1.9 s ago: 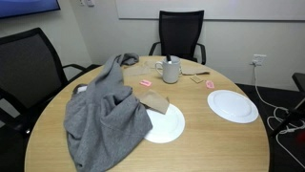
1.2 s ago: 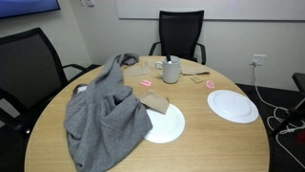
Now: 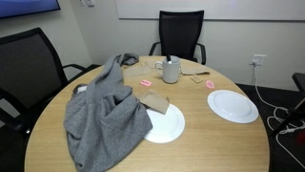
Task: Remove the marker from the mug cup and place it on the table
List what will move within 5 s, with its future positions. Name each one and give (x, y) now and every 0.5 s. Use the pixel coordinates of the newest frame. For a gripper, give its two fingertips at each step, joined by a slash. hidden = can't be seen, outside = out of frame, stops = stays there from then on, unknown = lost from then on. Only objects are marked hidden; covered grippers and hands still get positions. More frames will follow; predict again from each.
gripper: outside outside (205, 4)/(192, 7) (195, 15)/(183, 19) (191, 26)/(179, 30) (188, 38)/(176, 44) (181, 43)/(168, 48) (176, 46)/(164, 51) (172, 51)/(165, 55) (170, 55)/(167, 56) (168, 53)/(166, 55)

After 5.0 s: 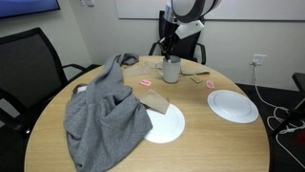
white marker with black cap: (171, 66) (167, 52) (175, 32) (190, 18) (213, 24) (225, 37) (226, 42) (224, 54) (218, 69) (214, 87) (208, 100)
gripper: (168, 53)/(166, 55) (164, 38)/(161, 39) (170, 12)/(167, 13) outside (209, 1)/(207, 2) (219, 17)/(217, 18) (219, 20)/(217, 21) (218, 35)/(215, 36) (212, 50)/(209, 51) (207, 69)/(204, 70) (202, 81)/(199, 82)

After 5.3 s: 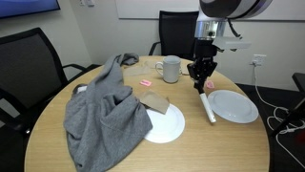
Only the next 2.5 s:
white marker with black cap: (206, 104) (206, 110) (206, 116) stops
gripper: (201, 86)/(197, 87) (199, 93)/(196, 94) (201, 93)/(191, 96) (203, 82)/(189, 88) (216, 59)/(204, 66) (229, 38)/(219, 42)

